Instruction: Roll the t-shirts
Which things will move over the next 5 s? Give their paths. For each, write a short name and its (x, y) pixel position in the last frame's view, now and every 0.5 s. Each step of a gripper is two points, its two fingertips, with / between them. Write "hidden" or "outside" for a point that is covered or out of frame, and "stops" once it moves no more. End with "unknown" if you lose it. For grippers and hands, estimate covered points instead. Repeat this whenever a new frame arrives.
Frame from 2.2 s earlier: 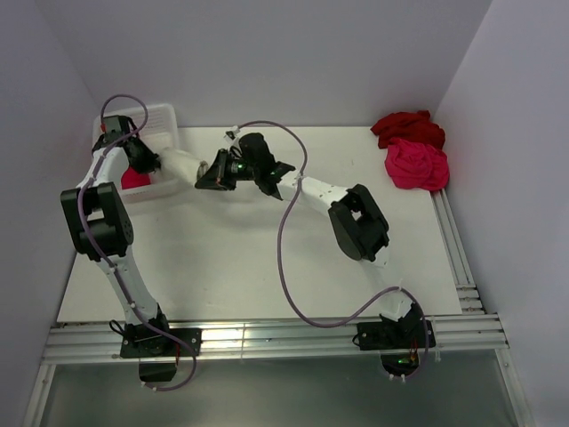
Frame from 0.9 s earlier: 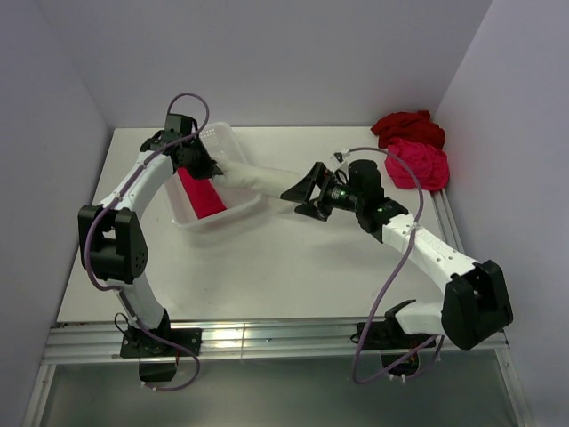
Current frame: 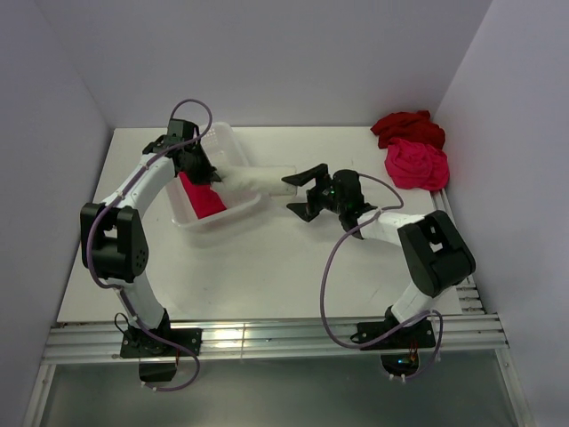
white plastic basket: (210, 177) (210, 177) (210, 177) (210, 177) (210, 177) (210, 177) (209, 177) (214, 184) (233, 196) (249, 204) (250, 204)
rolled white t-shirt: (254, 181) (254, 181) (251, 180) (244, 176) (231, 165) (225, 156) (220, 170) (225, 181) (238, 194) (249, 202) (250, 200)
rolled red t-shirt: (199, 186) (199, 186) (199, 186) (199, 186) (199, 186) (199, 186) (199, 187) (203, 196) (220, 213) (236, 223) (236, 224)
robot's left gripper: (217, 180)/(218, 180) (216, 181)/(217, 180) (214, 181)/(214, 181) (212, 178)/(213, 178) (205, 155)/(206, 154) (206, 148)/(207, 148) (208, 153)/(209, 153) (207, 165)/(207, 165) (221, 179)/(221, 179) (226, 183)/(226, 183) (224, 182)/(228, 180)
robot's right gripper: (284, 178)/(288, 203) (282, 168)/(286, 192) (277, 168)/(283, 185) (276, 166)/(277, 168) (254, 168)/(257, 169) (227, 171)/(231, 171) (223, 182)/(227, 183) (235, 203)/(239, 203) (278, 203)/(282, 203) (268, 221)/(272, 221) (266, 224)/(278, 223)

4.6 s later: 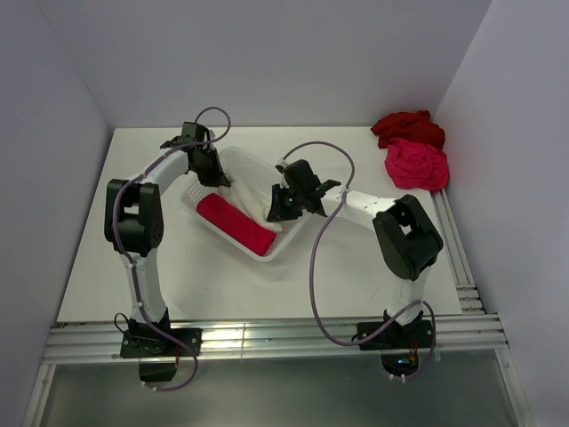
robot's left gripper: (226, 185)/(227, 184) (223, 175)/(228, 173) (224, 172)/(228, 171) (227, 182)/(230, 181) (226, 185)/(230, 184) (220, 179)/(234, 177) (212, 169)/(227, 167) (236, 176)/(242, 175) (230, 185)/(234, 184) (223, 170)/(236, 167) (204, 164)/(228, 157)
robot's right gripper: (269, 221)/(273, 221) (266, 227)/(279, 225) (277, 222)/(287, 224) (274, 212)/(282, 215) (286, 215)/(288, 216) (288, 217)/(289, 218) (287, 217)/(289, 218) (286, 215)/(288, 215) (289, 217)/(289, 218) (280, 202)/(290, 206) (301, 186)/(322, 196)

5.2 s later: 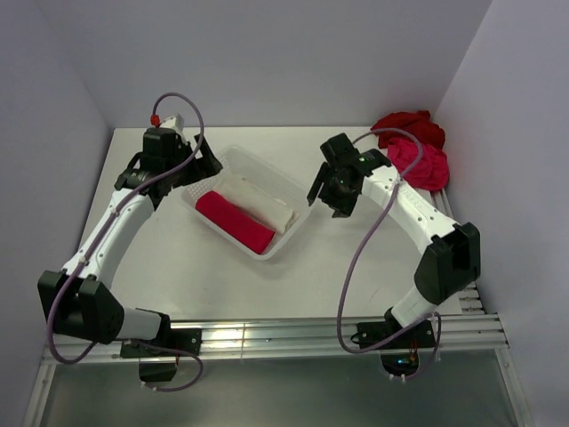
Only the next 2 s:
white plastic basket: (248, 203) (248, 203) (234, 202) (204, 193) (171, 176)
rolled white t-shirt: (255, 203) (255, 203) (241, 201) (209, 191) (178, 174)
rolled red t-shirt: (235, 222) (235, 222) (225, 222) (200, 213) (173, 194)
robot's left gripper: (195, 174)/(221, 165) (185, 189)/(210, 179) (178, 197)/(204, 186) (171, 198)/(198, 186) (164, 202)/(192, 189)
robot's right gripper: (311, 205)/(333, 215) (298, 219)/(318, 231) (287, 229)/(288, 229) (254, 202)/(256, 202) (209, 165)/(227, 178)

